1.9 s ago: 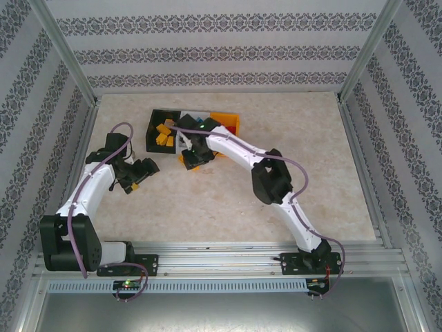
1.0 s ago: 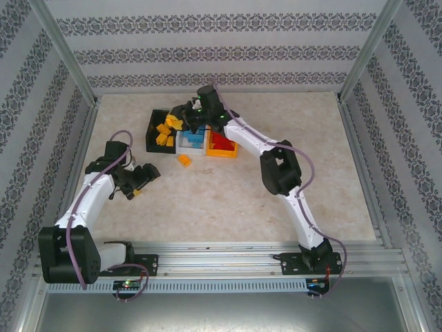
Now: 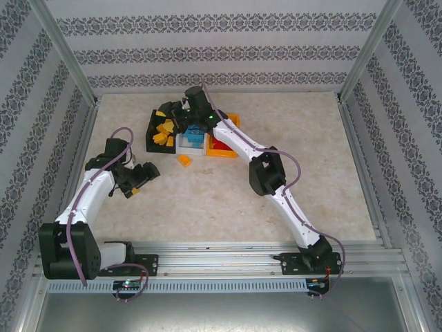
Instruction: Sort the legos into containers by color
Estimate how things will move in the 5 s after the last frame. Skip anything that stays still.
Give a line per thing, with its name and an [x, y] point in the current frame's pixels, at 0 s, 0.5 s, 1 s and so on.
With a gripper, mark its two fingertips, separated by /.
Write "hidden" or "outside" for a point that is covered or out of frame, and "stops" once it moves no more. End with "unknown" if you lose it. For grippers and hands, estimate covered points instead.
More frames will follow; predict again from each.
yellow lego brick: [184, 160] [184, 160] [184, 160] [184, 160] [183, 161] [180, 164] [177, 166] [176, 168] [175, 166] [176, 145] [173, 131]
robot's left gripper: [140, 189]/[156, 177] [146, 183]/[163, 171] [162, 171]/[184, 162] [171, 167]/[191, 159] [173, 164]/[191, 158] [174, 163]/[186, 159] [172, 171]/[179, 169] [171, 179]/[177, 176] [174, 164]/[178, 159] [175, 145]/[177, 139] [172, 132]/[174, 126]
robot's right gripper: [159, 113]/[164, 124] [173, 114]/[181, 124] [216, 124]/[225, 133] [231, 136]/[241, 145] [236, 142]/[246, 151] [236, 143]/[246, 152] [235, 142]/[244, 151] [235, 151]/[245, 160] [232, 169]/[245, 175] [231, 172]/[247, 173] [235, 175]/[252, 172]

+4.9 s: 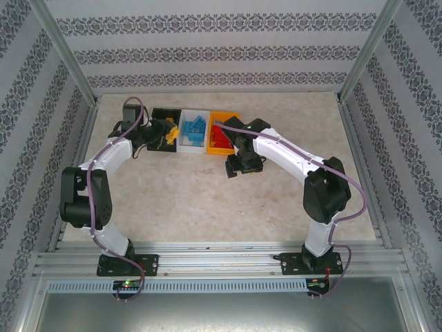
yellow lego brick: [173, 133] [172, 120] [173, 114] [170, 119] [168, 122] [169, 125] [170, 129] stops
robot's left gripper: [173, 135]/[175, 129] [172, 122]/[174, 116] [173, 115]/[174, 109] [170, 120]/[171, 115] [167, 124]/[169, 118] [166, 126]/[169, 117] [164, 128]/[169, 116] [163, 127]/[168, 114] [154, 128]/[160, 114] [141, 130]/[148, 117] [136, 139]/[144, 126]
robot's right gripper: [234, 176]/[251, 173] [237, 176]/[253, 172] [238, 179]/[255, 176] [237, 180]/[254, 177] [238, 180]/[254, 177] [238, 181]/[255, 178] [238, 181]/[254, 178] [237, 182]/[254, 178] [234, 184]/[251, 180] [225, 174]/[241, 170] [222, 169]/[238, 164]

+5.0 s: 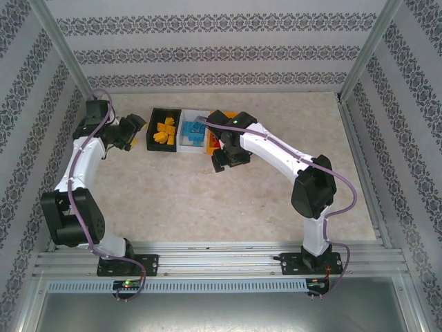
robot's left gripper: [136, 139]/[144, 126] [125, 143]/[137, 130] [109, 150]/[128, 134] [107, 164]/[128, 150] [109, 166]/[132, 158] [112, 163]/[135, 157] [126, 158]/[149, 156] stops
robot's right gripper: [222, 169]/[238, 164] [225, 153]/[243, 149] [246, 139]/[270, 135] [286, 140]/[311, 139] [285, 150]/[309, 150] [283, 150]/[306, 149] [282, 149]/[305, 148] [282, 148]/[305, 147] [282, 151]/[304, 150] [284, 151]/[307, 150] [288, 149]/[312, 150]

